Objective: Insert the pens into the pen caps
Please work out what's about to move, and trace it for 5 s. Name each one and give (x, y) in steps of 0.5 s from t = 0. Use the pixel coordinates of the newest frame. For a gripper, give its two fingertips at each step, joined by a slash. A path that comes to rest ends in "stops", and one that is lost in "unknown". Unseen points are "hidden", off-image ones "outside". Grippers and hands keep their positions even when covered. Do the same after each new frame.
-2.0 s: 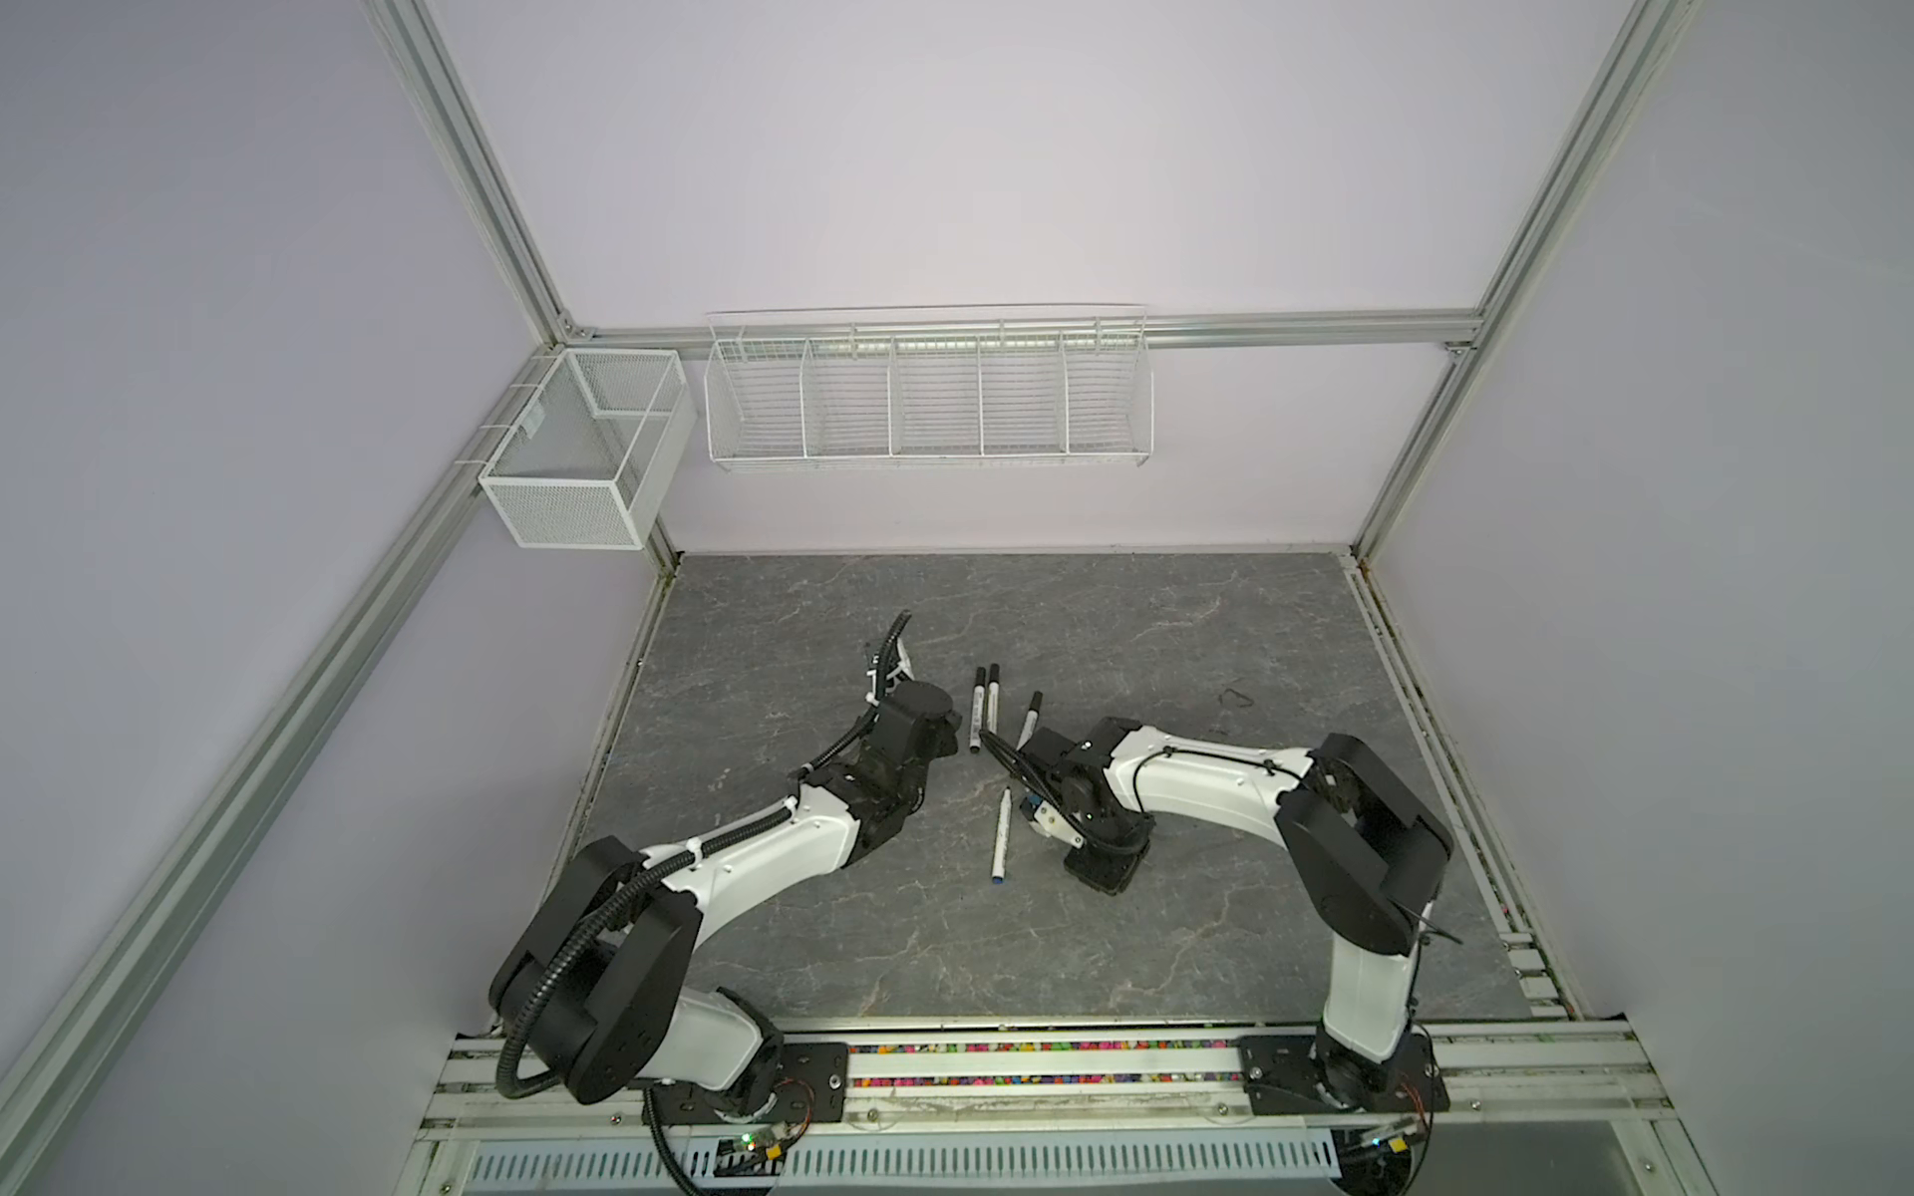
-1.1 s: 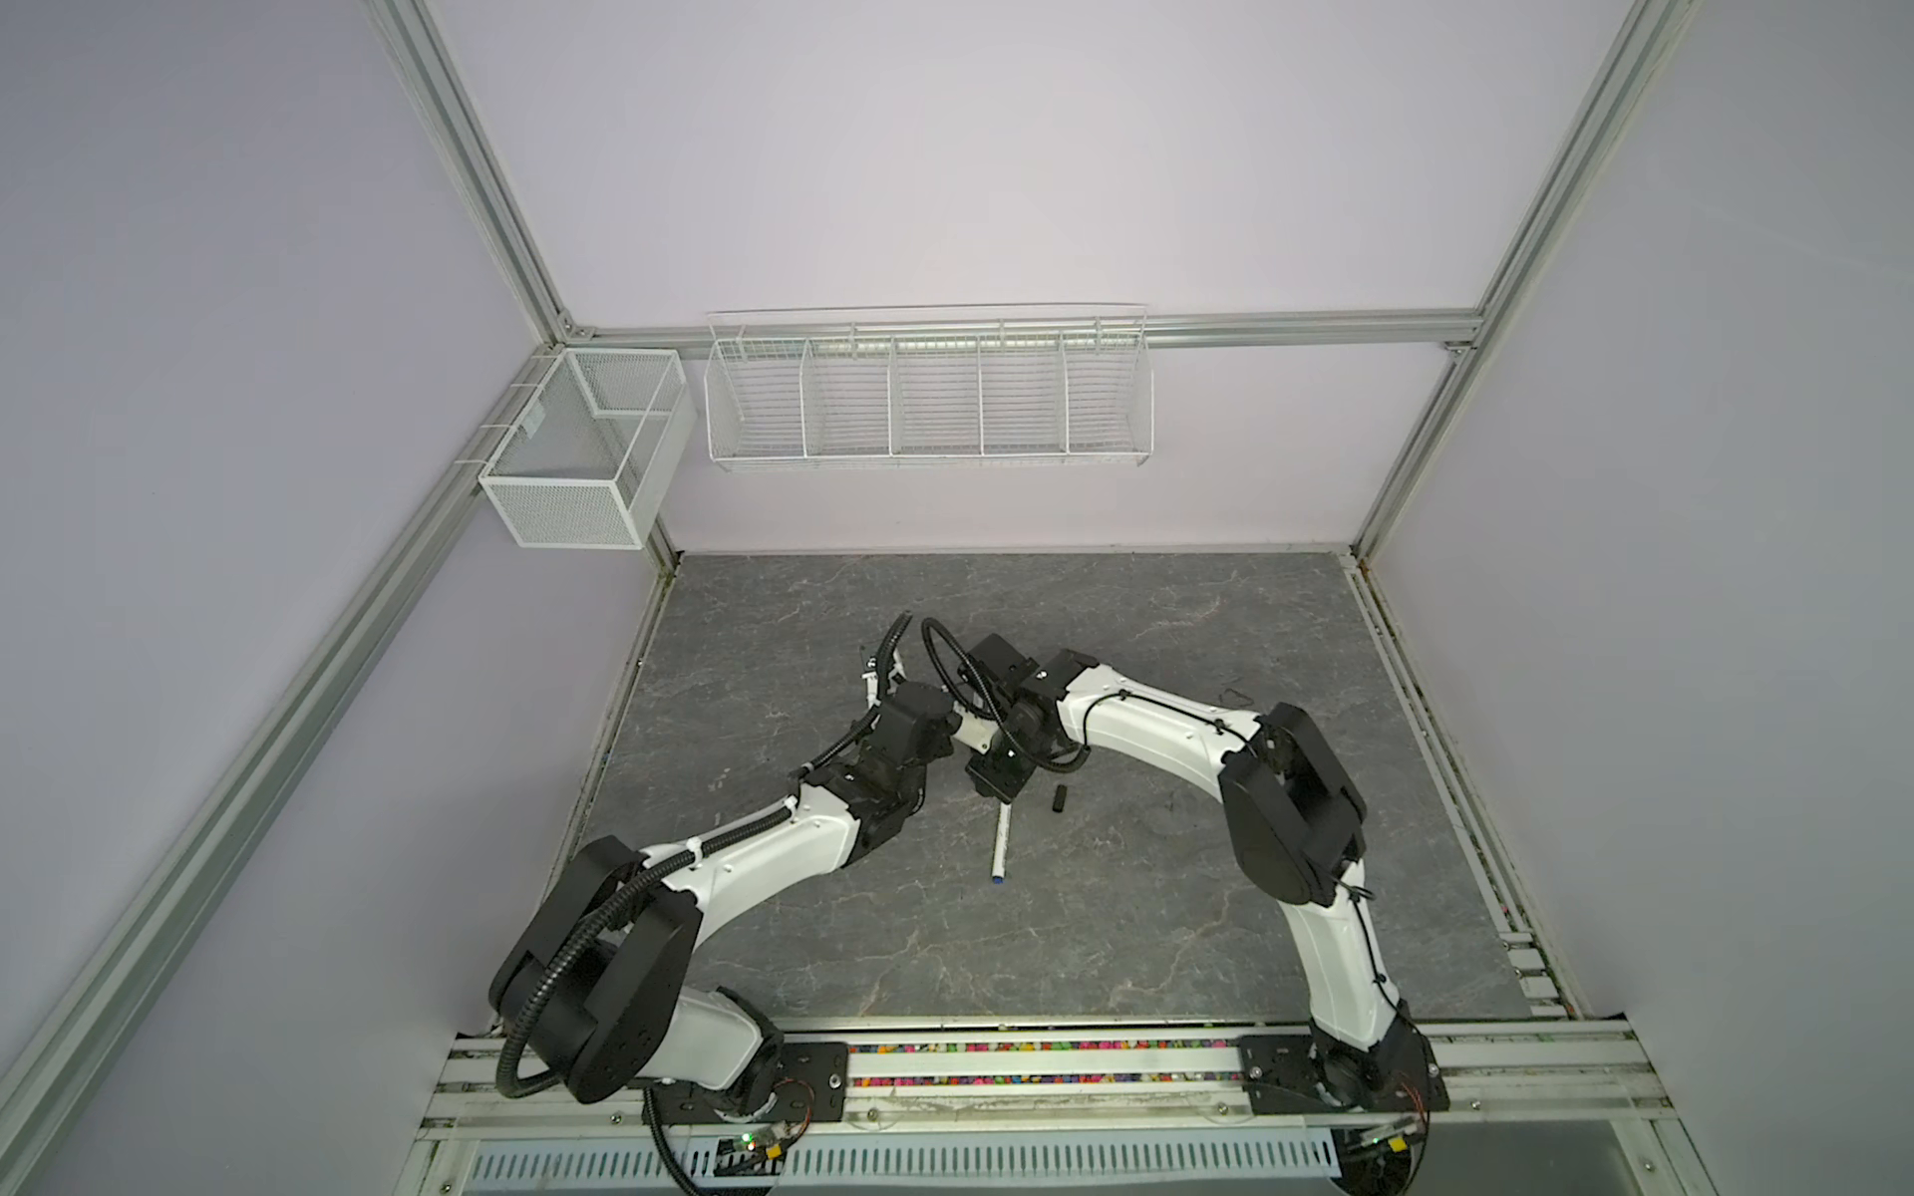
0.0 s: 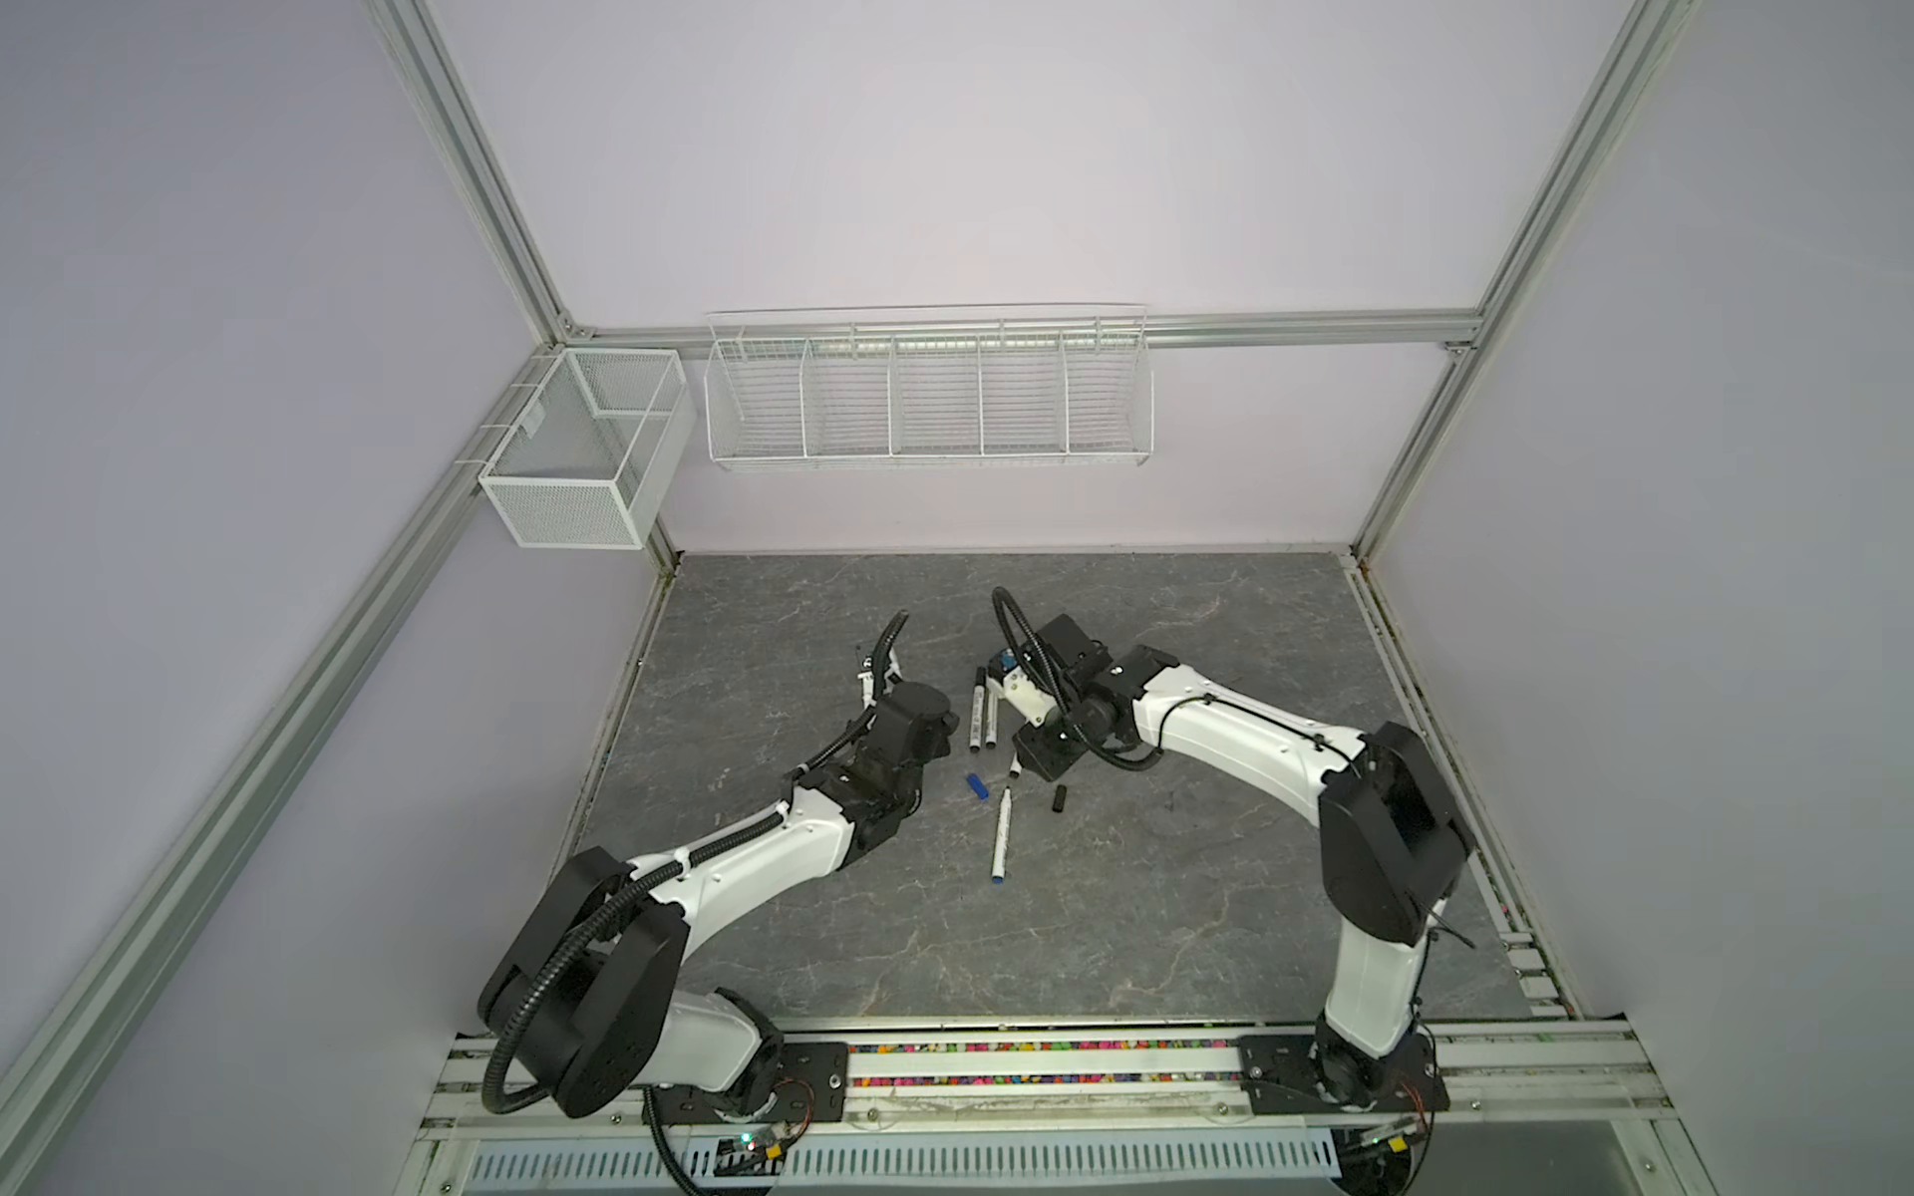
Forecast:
white marker with black tip: (900, 685) (900, 685) (912, 686) (955, 696) (1012, 717) (1029, 715) (1029, 715) (1029, 715) (1031, 711) (1036, 702) (1040, 699)
black pen cap: (1059, 801) hidden hidden hidden (1036, 668) (1029, 660) (1032, 659) (1032, 662) (1034, 662) (1039, 657) (1046, 651)
left gripper: (897, 694)/(912, 694) (897, 694)/(912, 694) (910, 699)/(925, 699) (952, 716)/(966, 717) (1005, 736)/(1020, 739) (1020, 739)/(1035, 742) (1020, 739)/(1035, 742) (1020, 737)/(1035, 740) (1023, 731)/(1038, 734) (1029, 720)/(1045, 723) (1031, 714)/(1049, 717)
right gripper: (1023, 768)/(1050, 780) (1044, 795)/(1068, 804) (1056, 783)/(1070, 788) (1063, 732)/(1074, 742) (1033, 668)/(1039, 680) (1026, 660)/(1033, 672) (1029, 658)/(1035, 670) (1029, 659)/(1035, 671) (1032, 658)/(1038, 670) (1039, 651)/(1044, 663) (1043, 646)/(1047, 662)

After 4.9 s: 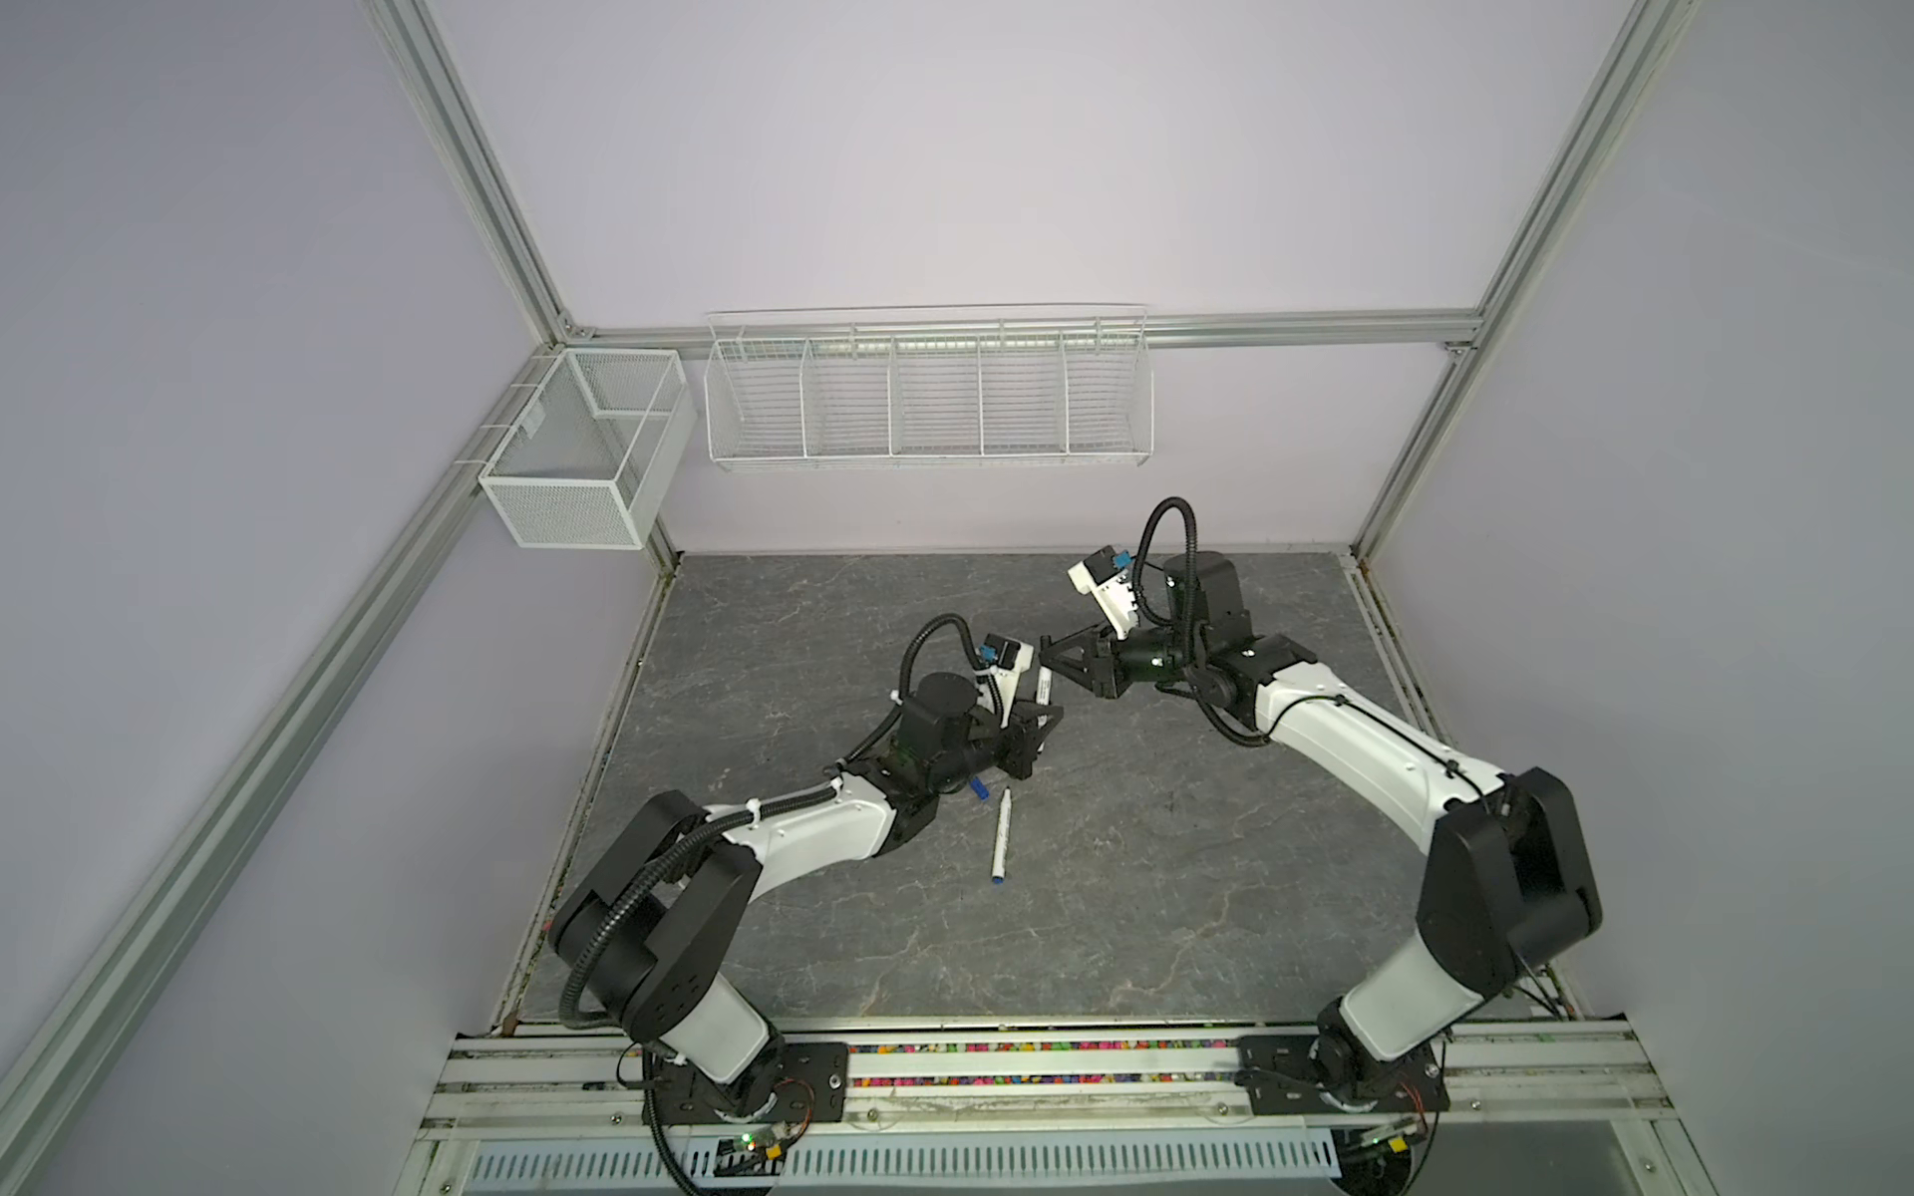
white marker with black tip: (1041, 700) (1038, 694) (1038, 690) (1038, 681) (1040, 679) (1043, 687) (1042, 699) (1031, 719) (1005, 727) (982, 718) (970, 712)
black pen cap: (1047, 652) (1044, 643) (1044, 639) (1044, 632) (1046, 631) (1049, 639) (1047, 653) (1034, 676) (1007, 684) (980, 679) (966, 675)
left gripper: (1032, 715)/(1050, 718) (1029, 709)/(1047, 712) (1029, 705)/(1047, 708) (1029, 698)/(1047, 701) (1031, 694)/(1049, 697) (1034, 700)/(1052, 703) (1033, 712)/(1051, 715) (1022, 733)/(1040, 736) (999, 740)/(1014, 742) (977, 732)/(993, 733) (965, 727)/(982, 727)
right gripper: (1044, 646)/(1047, 661) (1041, 649)/(1047, 667) (1035, 653)/(1044, 674) (1047, 664)/(1051, 685) (1059, 652)/(1065, 673) (1047, 634)/(1055, 653) (1038, 638)/(1048, 655) (1025, 662)/(1037, 677) (998, 672)/(1010, 687) (971, 671)/(985, 684) (958, 670)/(972, 683)

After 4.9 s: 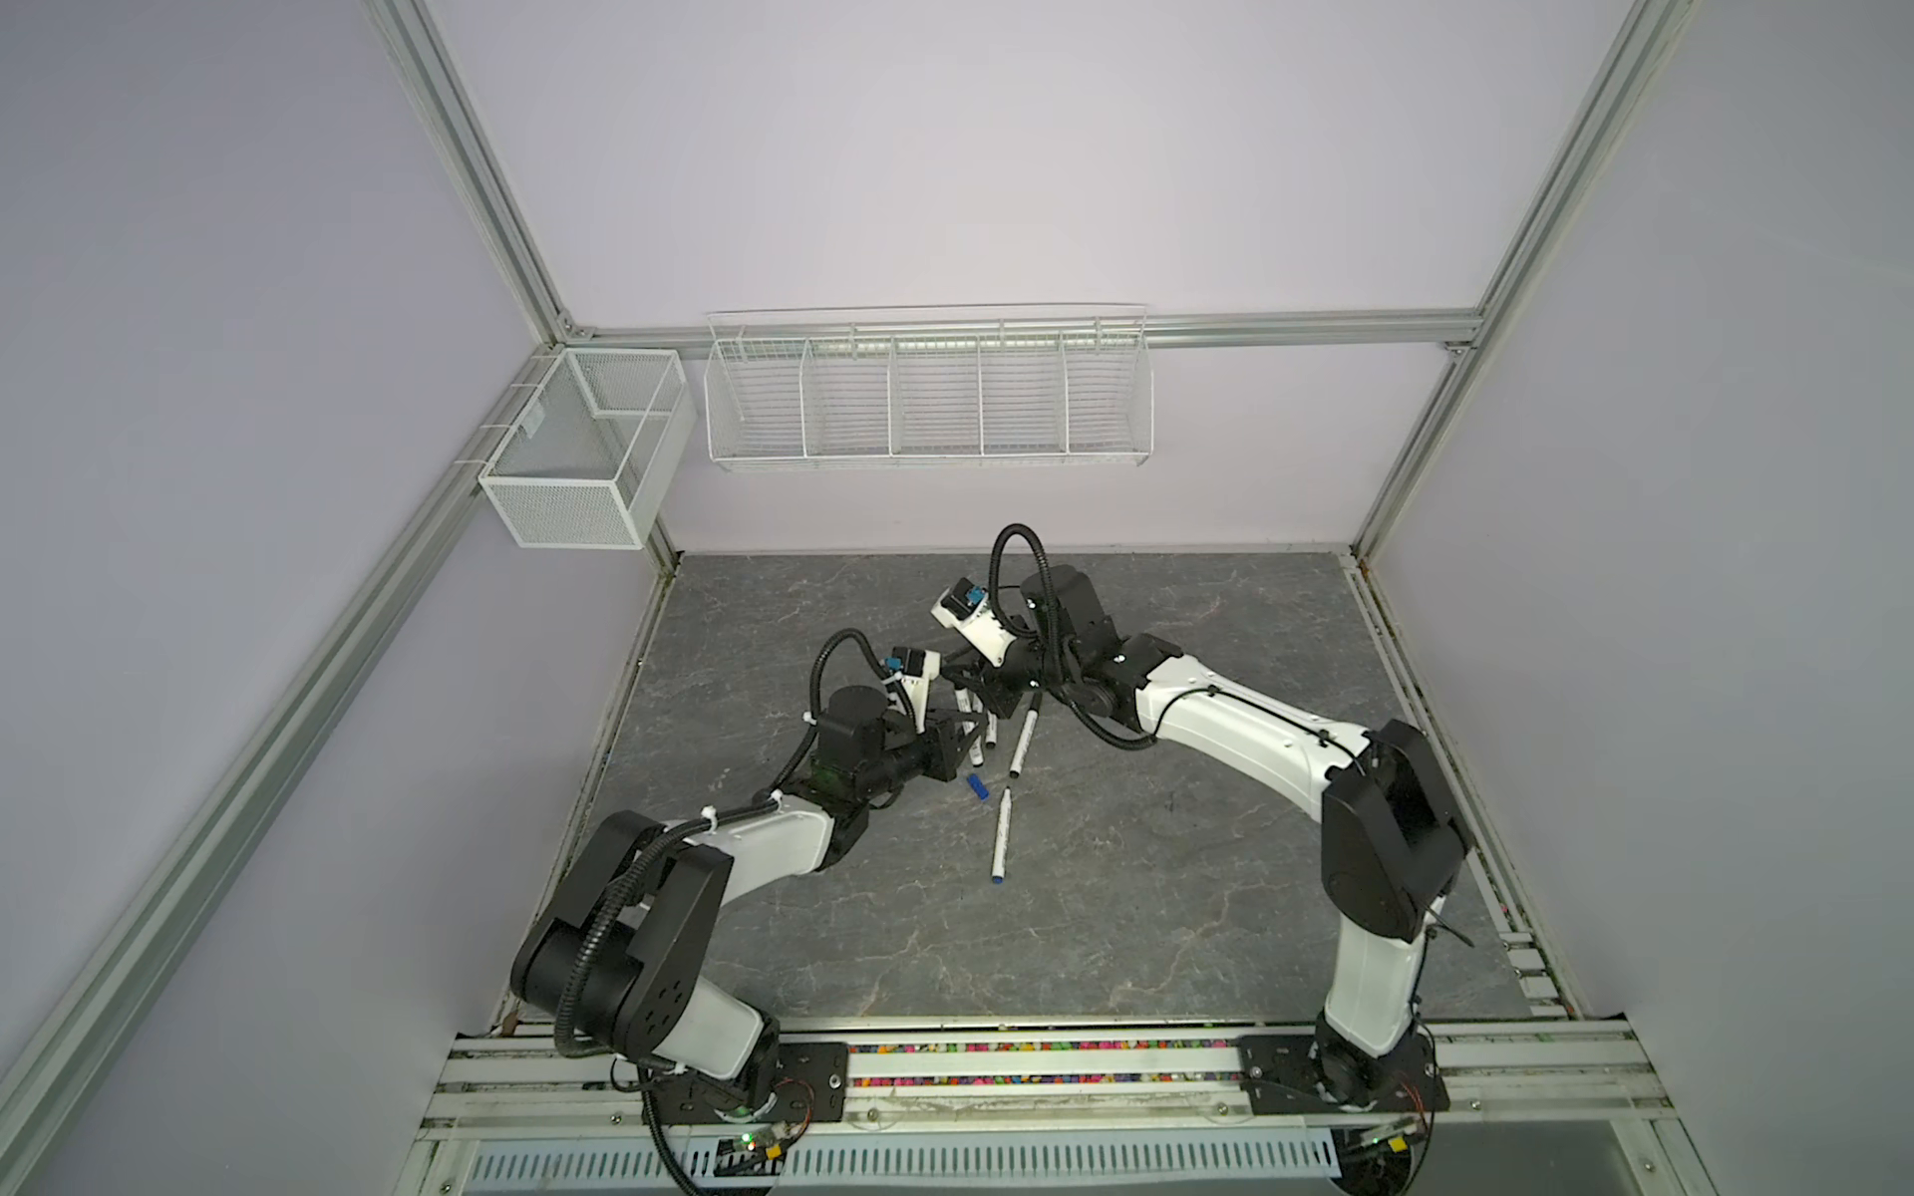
black pen cap: (960, 676) (982, 674) (982, 663) (946, 639) (948, 648) (958, 667) (969, 685) (975, 685) stops
left gripper: (960, 727)/(978, 727) (977, 727)/(993, 727) (975, 711)/(990, 711) (945, 672)/(960, 672) (944, 676)/(959, 677) (951, 691)/(965, 693) (957, 706)/(972, 709) (960, 706)/(975, 709) stops
right gripper: (951, 670)/(966, 682) (977, 670)/(988, 685) (1015, 667)/(1023, 685) (1069, 659)/(1078, 677) (1081, 661)/(1089, 679) (1082, 665)/(1090, 683) (1083, 670)/(1092, 688) (1074, 682)/(1083, 700) (1017, 685)/(1029, 703) (987, 676)/(1001, 690) (971, 671)/(988, 685)

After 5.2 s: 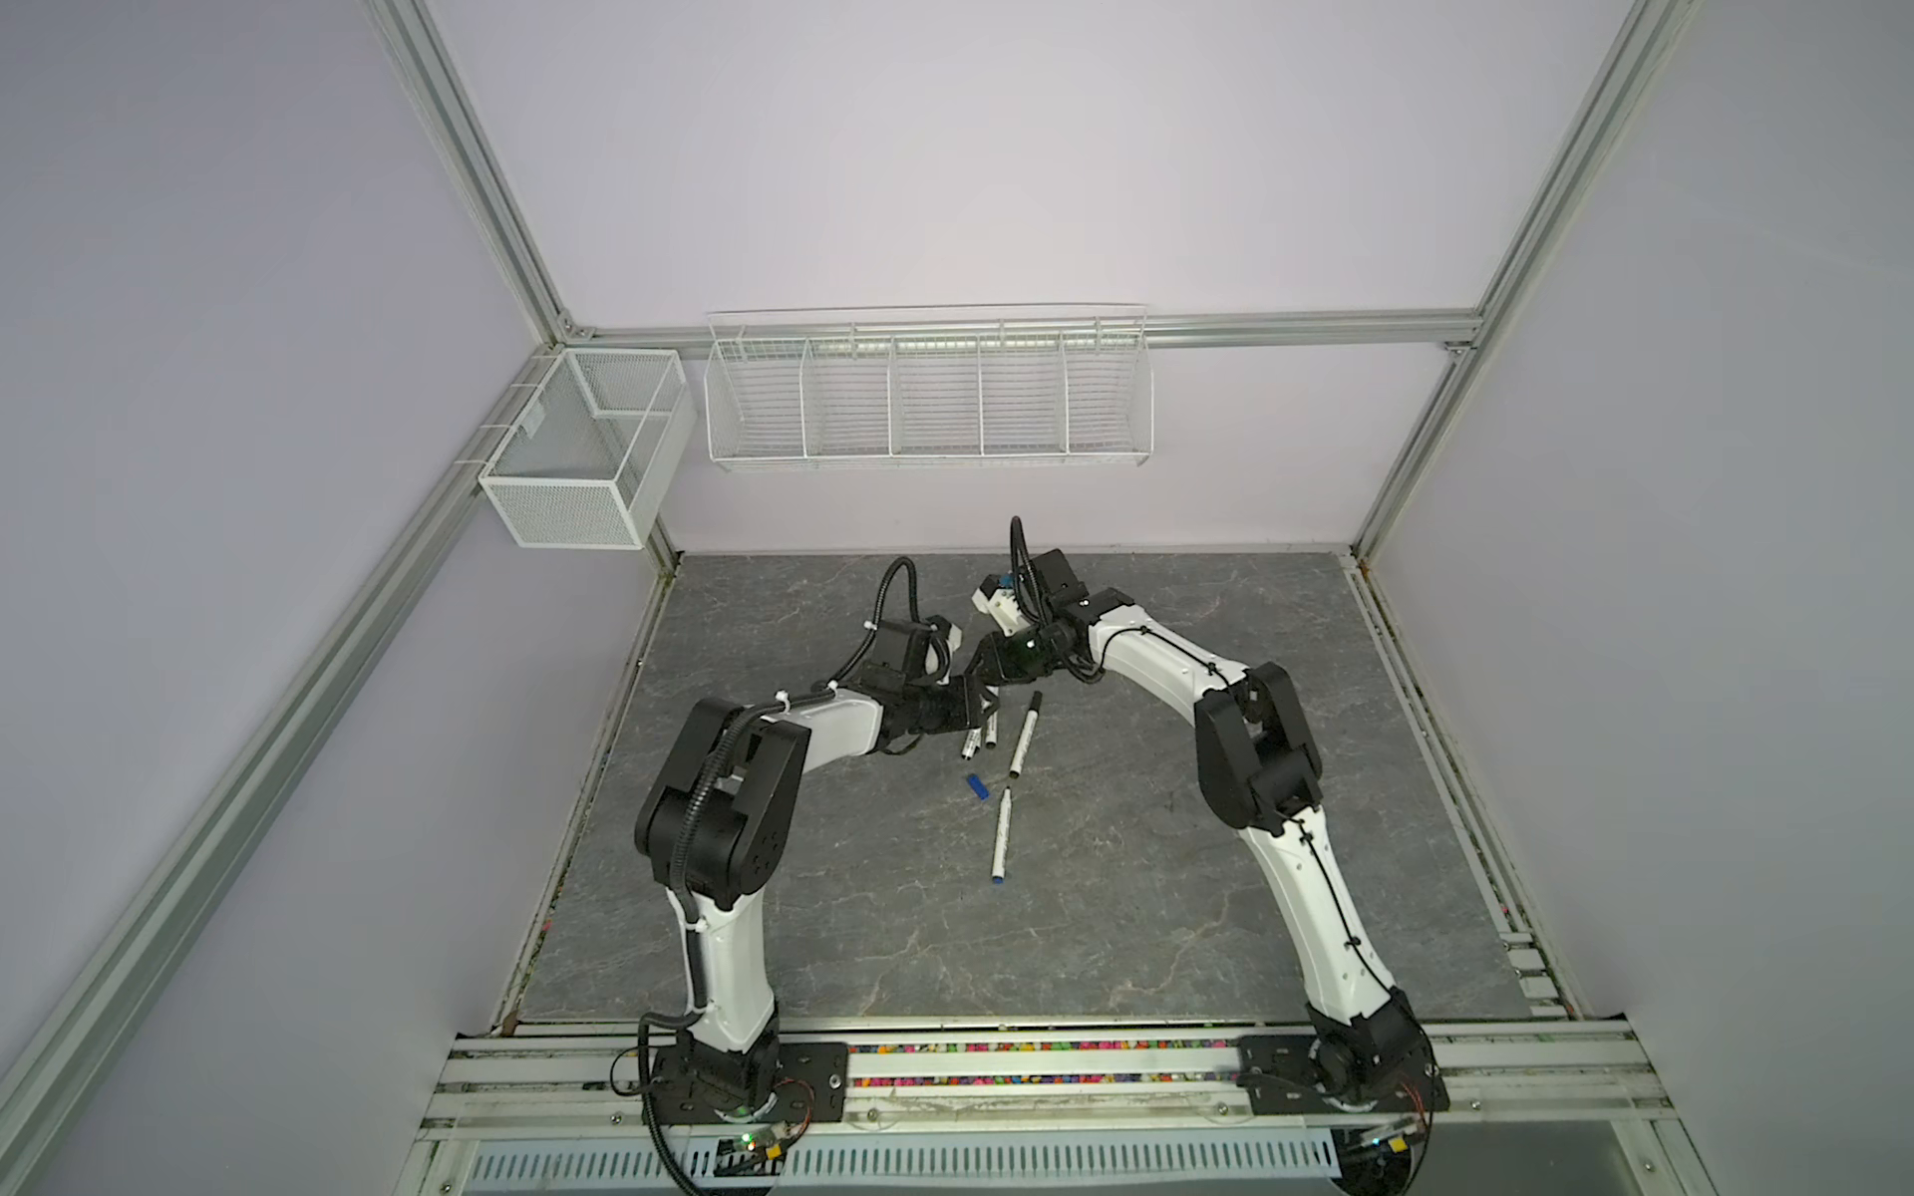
black pen cap: (993, 685) (999, 690) (1010, 706) (1043, 729) stops
white marker with blue end: (1002, 834) (1002, 834) (1002, 834) (1002, 834) (1002, 834) (1002, 834) (1002, 810) (1002, 770) (1002, 730) (1011, 712) (1020, 718)
blue pen cap: (978, 786) (978, 786) (979, 788) (984, 792) (984, 792) hidden hidden hidden (957, 804) (936, 816) (915, 828)
left gripper: (975, 703)/(990, 709) (974, 701)/(992, 712) (972, 693)/(989, 715) (972, 701)/(983, 725) (972, 750)/(981, 774) (974, 805)/(990, 816) (993, 812)/(1012, 815) (993, 780)/(1010, 783) (993, 747)/(1008, 750) (1005, 736)/(1020, 739) (1014, 733)/(1029, 736)
right gripper: (969, 670)/(987, 685) (968, 667)/(986, 684) (981, 663)/(997, 679) (1001, 660)/(1016, 678) (1026, 715)/(1041, 733) (1021, 759)/(1042, 777) (1049, 742)/(1068, 760) (1067, 727)/(1084, 746) (1086, 712)/(1101, 733) (1026, 703)/(1041, 721) (1017, 691)/(1032, 709)

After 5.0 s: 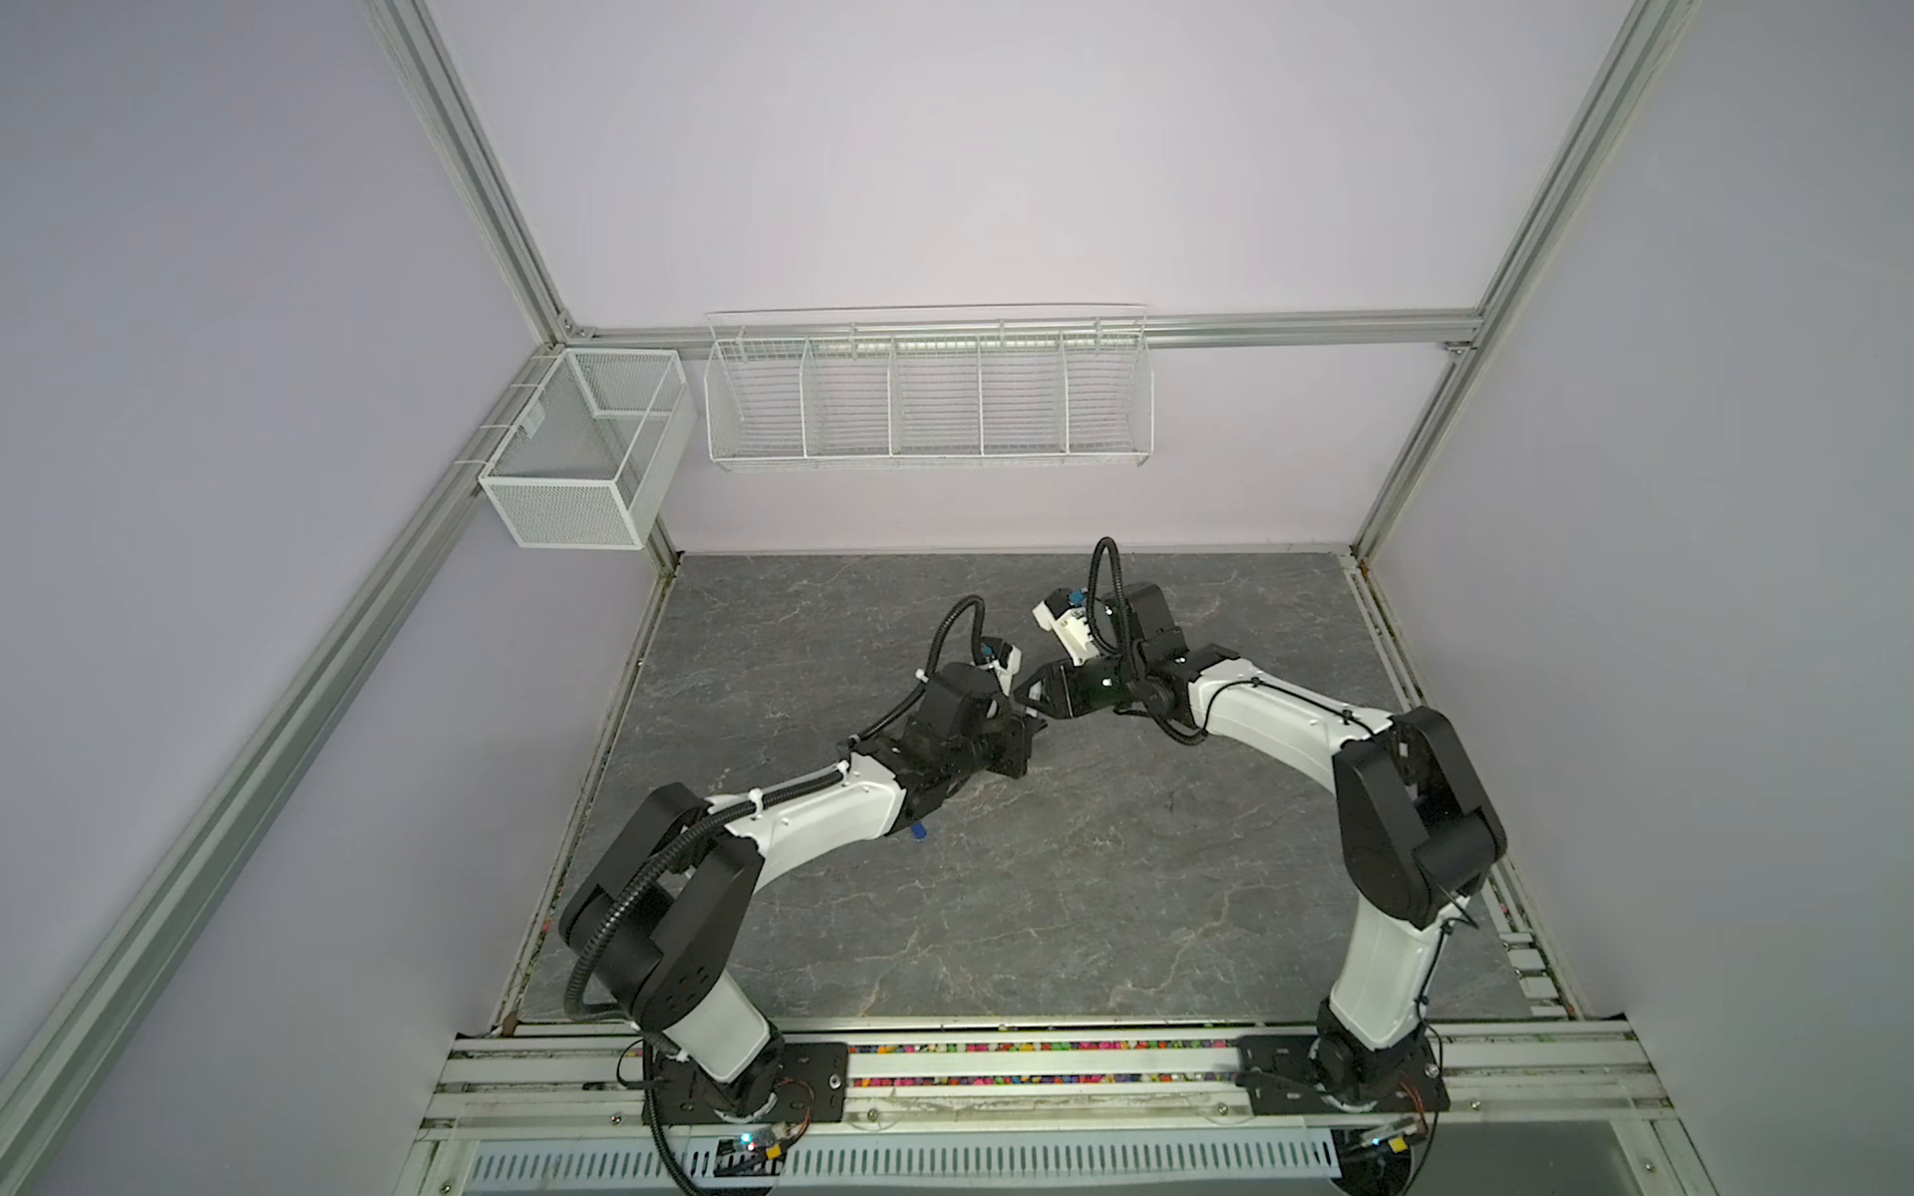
white marker with blue end: (1020, 718) (1026, 715) (1009, 712) (969, 700) hidden hidden hidden hidden (797, 928) (832, 890) (944, 770)
blue pen cap: (915, 828) (894, 840) (865, 859) (849, 873) hidden hidden hidden hidden hidden hidden hidden
left gripper: (1014, 733)/(1029, 736) (1020, 730)/(1035, 733) (1001, 731)/(1016, 734) (923, 776)/(938, 780) (829, 897)/(844, 903) (831, 912)/(846, 918) (837, 906)/(852, 912) (820, 905)/(835, 909) (791, 934)/(806, 934) (826, 896)/(841, 896) (938, 779)/(953, 779)
right gripper: (1017, 691)/(1032, 709) (1011, 691)/(1026, 709) (1018, 682)/(1033, 700) (1022, 677)/(1037, 695) (1045, 678)/(1060, 697) (1068, 661)/(1083, 682) (1074, 664)/(1088, 685) (1075, 664)/(1090, 685) stops

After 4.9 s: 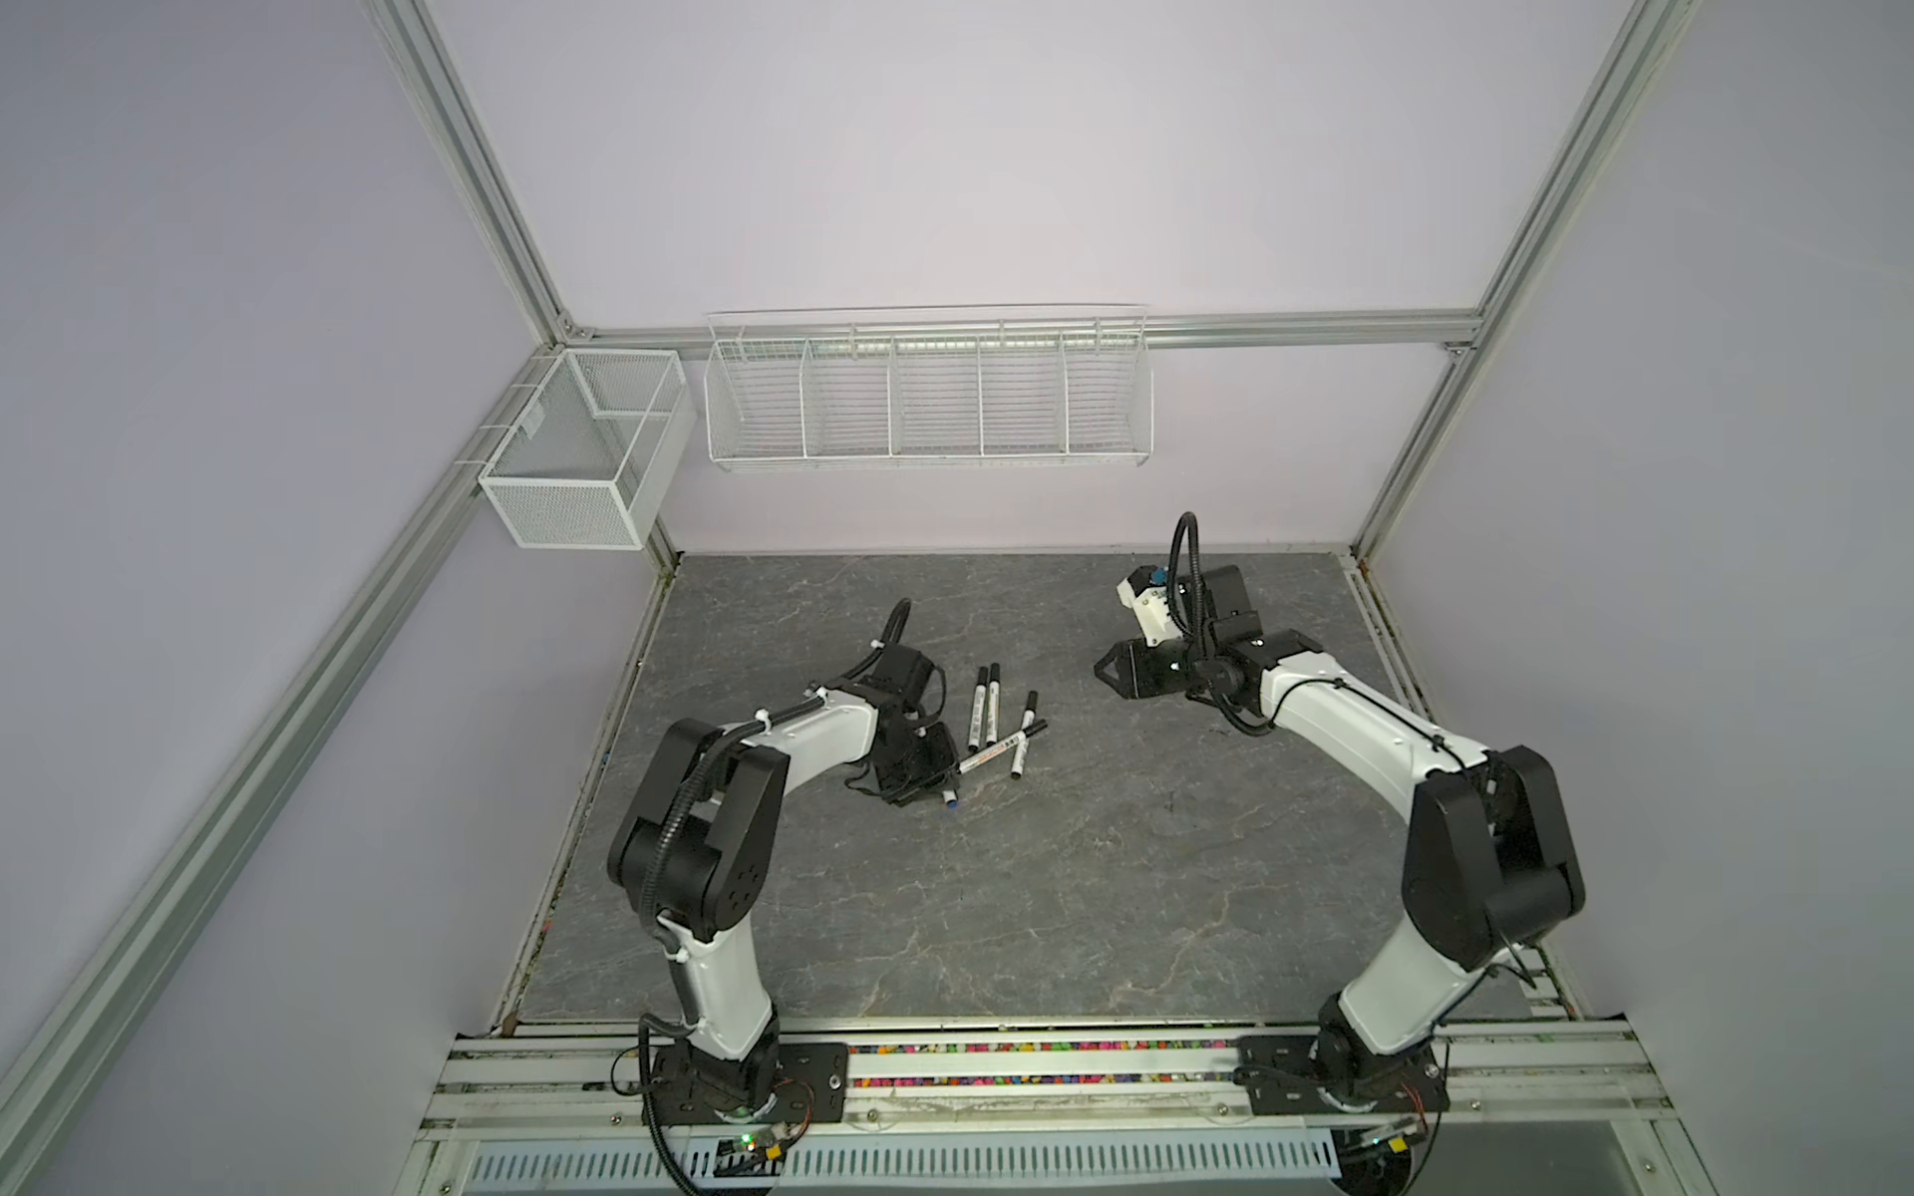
white marker with blue end: (942, 765) (951, 786) (882, 780) (865, 780) (859, 786) (853, 789) stops
blue pen cap: hidden (960, 795) (960, 795) (960, 795) (960, 795) hidden hidden (951, 780) (940, 780) (927, 780) (867, 804)
left gripper: (936, 774)/(951, 774) (945, 795)/(960, 795) (876, 789)/(891, 789) (859, 789)/(874, 789) (853, 795)/(868, 795) (847, 798)/(862, 798) stops
right gripper: (1095, 664)/(1110, 685) (1065, 685)/(1080, 706) (987, 768)/(1011, 780) (978, 802)/(1002, 817) (967, 799)/(994, 811) (941, 804)/(968, 816) (942, 802)/(966, 811) (949, 792)/(971, 803) (936, 781)/(956, 795) (918, 771)/(936, 786) (906, 783)/(927, 798)

